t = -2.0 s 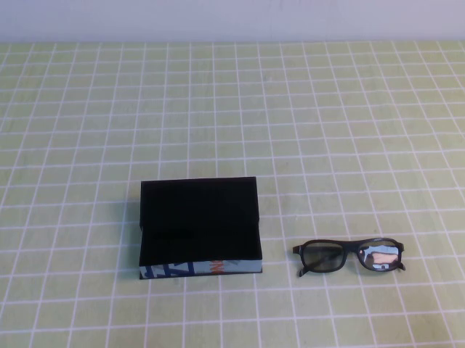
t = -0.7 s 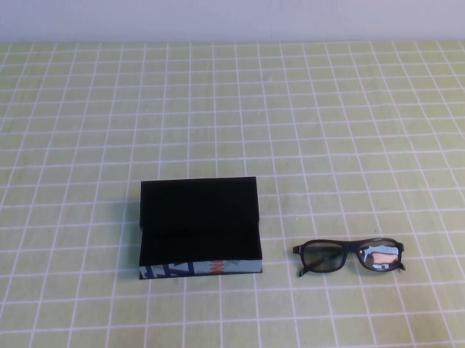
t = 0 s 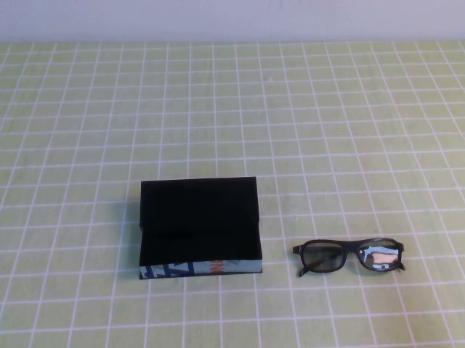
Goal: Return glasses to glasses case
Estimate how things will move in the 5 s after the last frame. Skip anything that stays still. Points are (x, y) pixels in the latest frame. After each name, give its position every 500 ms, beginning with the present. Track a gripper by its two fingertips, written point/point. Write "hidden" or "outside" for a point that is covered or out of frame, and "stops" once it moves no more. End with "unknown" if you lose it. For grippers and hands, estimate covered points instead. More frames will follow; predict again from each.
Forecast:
robot's left gripper: outside outside outside outside outside outside (64, 201)/(64, 201) (73, 192)/(73, 192) (89, 213)/(89, 213) (91, 223)/(92, 223) (91, 224)/(91, 224)
robot's right gripper: outside outside outside outside outside outside (426, 169)/(426, 169) (362, 227)/(369, 211) (352, 239)/(356, 217) (348, 244)/(350, 221) (347, 256)/(349, 234)

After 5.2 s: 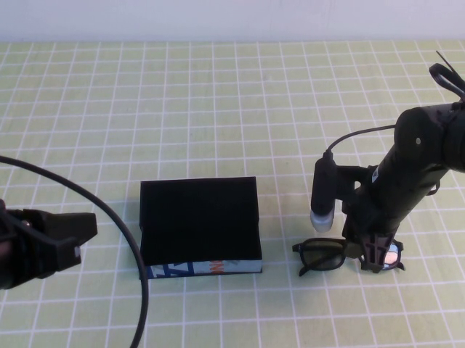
black-framed glasses: (349, 255) (347, 245) (345, 235) (342, 225) (299, 204) (218, 212) (209, 227) (201, 240) (201, 244) stops
robot's left gripper: (91, 224)/(91, 224) (91, 224)/(91, 224) (92, 225)/(92, 225) (93, 227)/(93, 227) (91, 224)/(91, 224) (91, 223)/(91, 223) (91, 223)/(91, 223) (91, 224)/(91, 224) (113, 270)/(113, 270) (187, 282)/(187, 282) (202, 291)/(202, 291)
robot's right gripper: (347, 253)/(348, 239) (349, 252)/(350, 247) (351, 253)/(351, 250) (340, 225)/(340, 224) (297, 203)/(297, 202) (220, 211)/(220, 210) (202, 228)/(202, 227) (200, 230)/(200, 222) (208, 167)/(209, 166) (269, 105)/(269, 105) (258, 143)/(258, 143)

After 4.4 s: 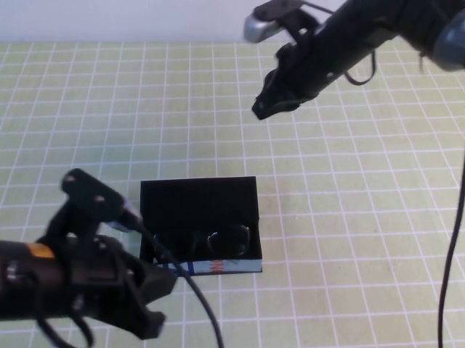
black-framed glasses: (201, 244) (199, 243) (198, 243) (191, 246) (182, 252) hidden hidden hidden hidden hidden hidden
black glasses case with patterned side: (201, 227) (198, 227) (195, 227) (187, 231) (177, 239) (177, 258) (176, 264) stops
robot's left gripper: (168, 284)/(168, 284) (203, 292)/(203, 292) (199, 286)/(199, 286) (199, 285)/(199, 285) (199, 286)/(199, 286) (200, 291)/(200, 291) (196, 322)/(196, 322) (48, 304)/(48, 304) outside outside outside
robot's right gripper: (258, 113)/(258, 113) (262, 136)/(262, 136) (245, 173)/(245, 173) (210, 199)/(210, 199) (197, 184)/(197, 184) (180, 231)/(180, 231) (180, 227)/(181, 227) (171, 239)/(171, 239) (169, 252)/(169, 252) (257, 137)/(257, 137) (364, 44)/(365, 44)

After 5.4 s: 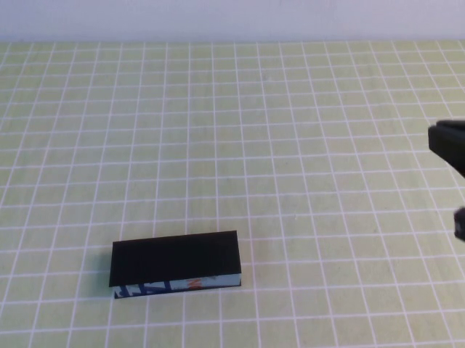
robot's right gripper: (439, 134)/(439, 134) outside outside outside outside outside outside outside outside outside outside

